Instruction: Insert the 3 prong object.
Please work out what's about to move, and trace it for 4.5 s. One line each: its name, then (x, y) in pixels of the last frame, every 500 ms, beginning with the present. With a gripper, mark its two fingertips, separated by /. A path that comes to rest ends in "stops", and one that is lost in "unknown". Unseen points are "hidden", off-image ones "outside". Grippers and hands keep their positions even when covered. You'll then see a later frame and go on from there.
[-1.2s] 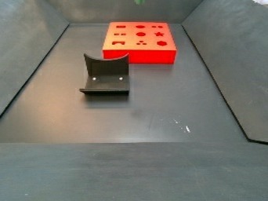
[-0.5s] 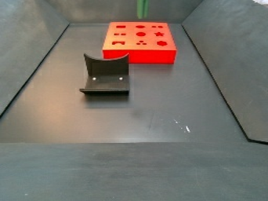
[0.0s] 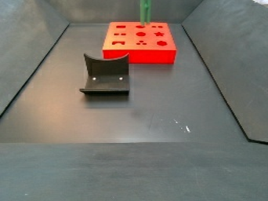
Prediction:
green three-prong peg: (145, 2) (140, 5) (138, 6) (136, 8) (138, 12) (141, 14) (140, 17) (141, 21) (140, 28) (138, 32)
robot gripper: outside outside outside outside outside outside (134, 0)/(146, 2) (134, 4)/(146, 7) (133, 11)/(145, 15) (133, 17)/(144, 21)

